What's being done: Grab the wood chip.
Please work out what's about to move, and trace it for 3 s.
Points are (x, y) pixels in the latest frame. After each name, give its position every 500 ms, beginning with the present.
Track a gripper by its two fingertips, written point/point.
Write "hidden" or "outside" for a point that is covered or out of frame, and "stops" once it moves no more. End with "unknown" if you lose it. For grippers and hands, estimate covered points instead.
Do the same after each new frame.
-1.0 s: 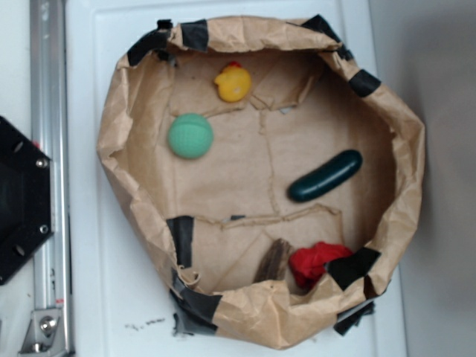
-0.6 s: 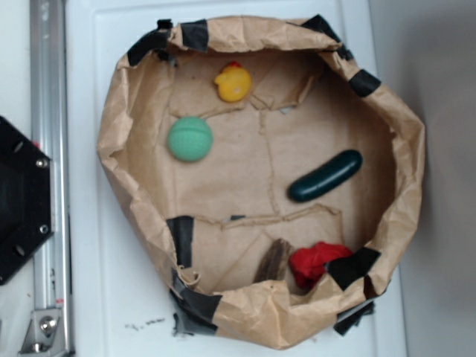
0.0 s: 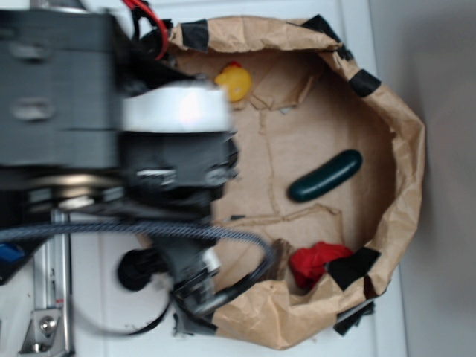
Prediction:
black robot gripper: (212, 182)/(138, 182) (271, 167)/(203, 164) (293, 206)/(233, 200) (299, 239)/(246, 233) (301, 260)/(253, 257) (286, 262)/(262, 258) (290, 236)/(270, 231)

